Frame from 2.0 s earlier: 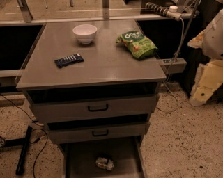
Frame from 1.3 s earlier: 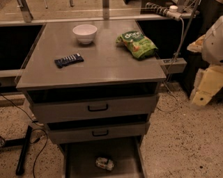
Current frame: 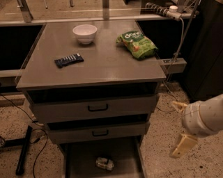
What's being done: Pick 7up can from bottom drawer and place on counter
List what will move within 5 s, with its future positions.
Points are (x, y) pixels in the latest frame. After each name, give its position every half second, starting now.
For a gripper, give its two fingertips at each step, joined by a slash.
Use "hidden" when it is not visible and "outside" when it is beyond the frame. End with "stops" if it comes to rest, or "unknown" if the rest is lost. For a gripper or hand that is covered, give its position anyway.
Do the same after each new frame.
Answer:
robot gripper: (172, 103)/(173, 156) (169, 110)/(169, 161) (164, 116)/(163, 165) (158, 127)/(154, 172) (155, 137)/(148, 177) (153, 138)/(146, 177) (150, 139)/(143, 177) (139, 136)/(135, 172) (133, 135)/(130, 168) (128, 141)/(126, 174) (123, 145)/(123, 177)

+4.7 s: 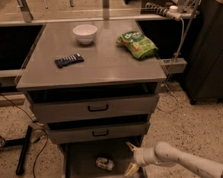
7up can: (105, 164) (105, 164) (105, 164) (105, 164) (105, 164) (105, 164) (104, 164) (104, 165) (104, 165) (107, 166) (111, 167)
robot gripper: (126, 143)/(125, 176) (122, 146)/(121, 177) (117, 149)/(118, 177) (114, 151)/(114, 177) (111, 153)/(109, 177) (109, 154)/(106, 177) (108, 156)/(104, 176) (107, 158)/(104, 173) (107, 159)/(105, 173) (110, 159)/(108, 174) (113, 159)/(111, 175)

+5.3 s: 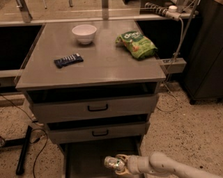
7up can: (115, 163) (121, 156) (128, 148) (133, 140) (134, 138) (136, 129) (136, 113) (139, 100) (143, 87) (142, 73) (132, 58)
robot gripper: (117, 155)/(115, 173) (123, 148)/(122, 166) (130, 139)/(130, 157) (135, 131)/(135, 150) (136, 129)/(136, 149) (137, 118)/(139, 140) (136, 102)/(139, 125) (140, 88)/(143, 112) (144, 74)/(146, 100) (143, 60)/(145, 86) (133, 46)/(136, 69)

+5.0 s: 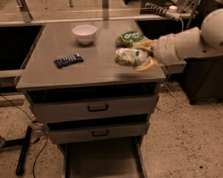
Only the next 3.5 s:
7up can: (132, 58) (116, 44) (108, 38) (105, 43) (104, 47) (104, 47) (104, 47) (112, 50)
robot gripper: (133, 46)/(136, 69) (118, 34)/(119, 56) (113, 29)/(109, 50) (110, 34)/(106, 54) (109, 38)/(105, 57) (109, 38)/(104, 58) (109, 38)/(103, 59) (116, 29)/(106, 68)

